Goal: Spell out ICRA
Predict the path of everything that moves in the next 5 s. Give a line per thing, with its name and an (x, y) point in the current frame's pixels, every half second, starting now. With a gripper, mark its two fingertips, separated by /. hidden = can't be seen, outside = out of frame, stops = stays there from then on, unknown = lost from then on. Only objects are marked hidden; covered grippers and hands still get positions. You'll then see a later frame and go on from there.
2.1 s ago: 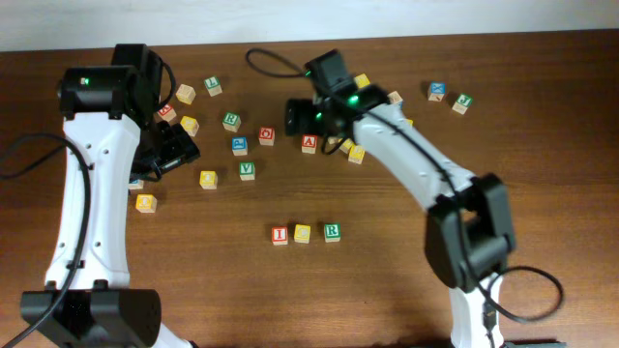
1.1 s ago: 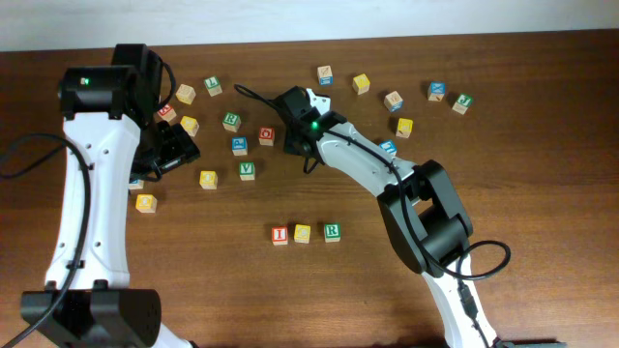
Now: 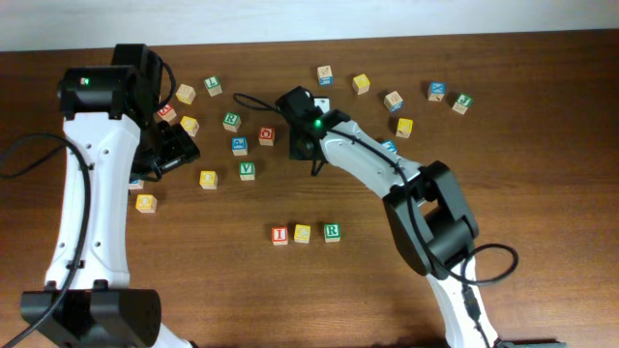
robot's left gripper: (132, 191)/(184, 165) (132, 191)/(184, 165) (132, 191)/(184, 165) (132, 191)/(184, 165) (132, 191)/(184, 164) (132, 191)/(184, 165) (132, 191)/(184, 165) (175, 199)/(228, 181) (227, 233)/(227, 233) (257, 236)/(257, 236) (262, 236)/(262, 236)
robot's right gripper: (309, 145)/(319, 145) (383, 180)/(395, 179) (357, 233)/(366, 232) (346, 231)/(359, 229) (344, 223)/(363, 221) (450, 201)/(465, 202) (447, 193)/(500, 206) (431, 195)/(480, 209) (432, 224)/(433, 224) (397, 220)/(397, 220) (371, 231)/(371, 231)

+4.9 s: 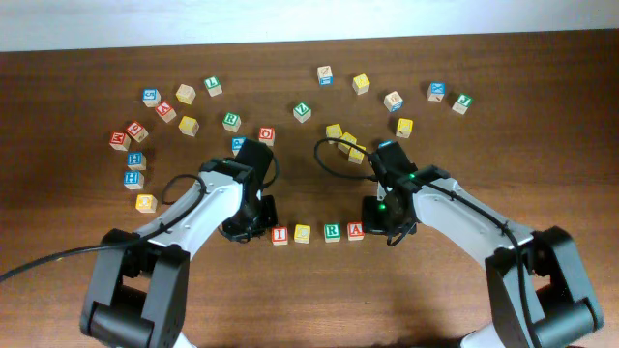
red letter A block: (356, 230) (353, 231) (346, 232) (340, 232) stops
red letter I block: (280, 236) (280, 236) (285, 236) (291, 236) (292, 236) (294, 236) (294, 236) (295, 236) (295, 236) hidden hidden
robot's left gripper: (261, 234)/(261, 234) (265, 237)/(265, 237) (275, 235)/(275, 235) (280, 237)/(280, 237) (281, 236)/(281, 236) (282, 235)/(282, 235) (284, 235)/(284, 235) (283, 235)/(283, 235) (264, 252)/(264, 252) (293, 261)/(293, 261) (294, 257)/(294, 257)
robot's right gripper: (373, 228)/(373, 228) (363, 232)/(364, 232) (360, 231)/(360, 231) (351, 232)/(351, 232) (350, 230)/(350, 230) (350, 230)/(350, 230) (349, 230)/(349, 230) (350, 231)/(351, 231) (367, 231)/(369, 232) stops

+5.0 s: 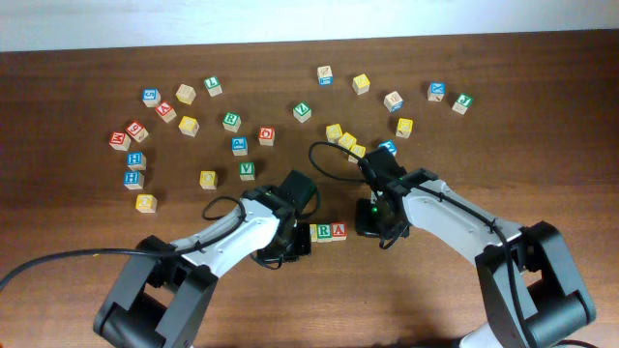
robot's left gripper: (294, 257)/(294, 257) (294, 255)/(294, 255) (272, 229)/(272, 229) (257, 223)/(257, 223) (257, 223)/(257, 223) (257, 223)/(257, 223) (257, 223)/(257, 223) (257, 223)/(257, 223) (257, 223)/(257, 223) (261, 222)/(261, 222) (282, 234)/(282, 234)
robot's right gripper: (367, 231)/(369, 231) (368, 232)/(369, 232) (354, 196)/(354, 196) (337, 212)/(337, 212) (335, 219)/(335, 219) (336, 219)/(336, 219) (337, 221)/(338, 221) (334, 217)/(335, 217) (330, 221)/(331, 221) (377, 226)/(377, 226) (348, 234)/(349, 234)

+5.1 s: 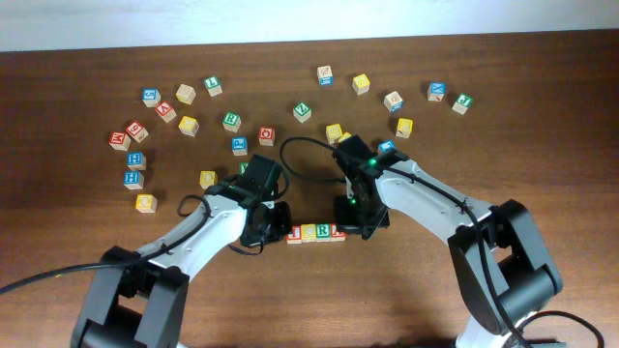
robot's left gripper: (283, 235)/(283, 235) (283, 235)/(283, 235) (243, 227)/(243, 227) (197, 251)/(249, 237) stops
robot's right gripper: (347, 232)/(347, 232) (347, 231)/(347, 231) (379, 217)/(379, 217) (436, 281)/(493, 277) (441, 282)/(499, 277) (445, 236)/(498, 234) (412, 224)/(457, 211) (420, 212)/(469, 203) (424, 212)/(471, 207) stops

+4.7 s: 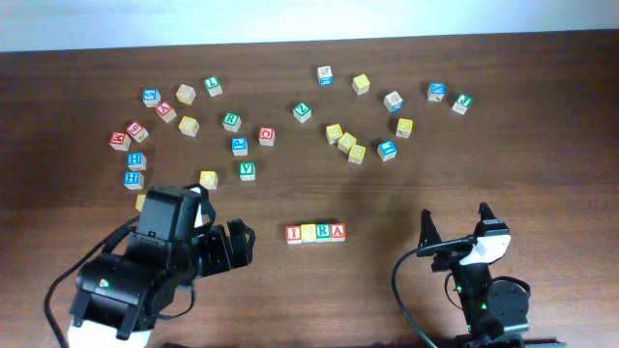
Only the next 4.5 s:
robot's left gripper: (197, 251)/(249, 237) (196, 260)/(247, 246) (191, 234)/(240, 234) (184, 245)/(232, 247) (178, 221)/(229, 229) (157, 221)/(209, 219) (153, 223)/(204, 218) stops

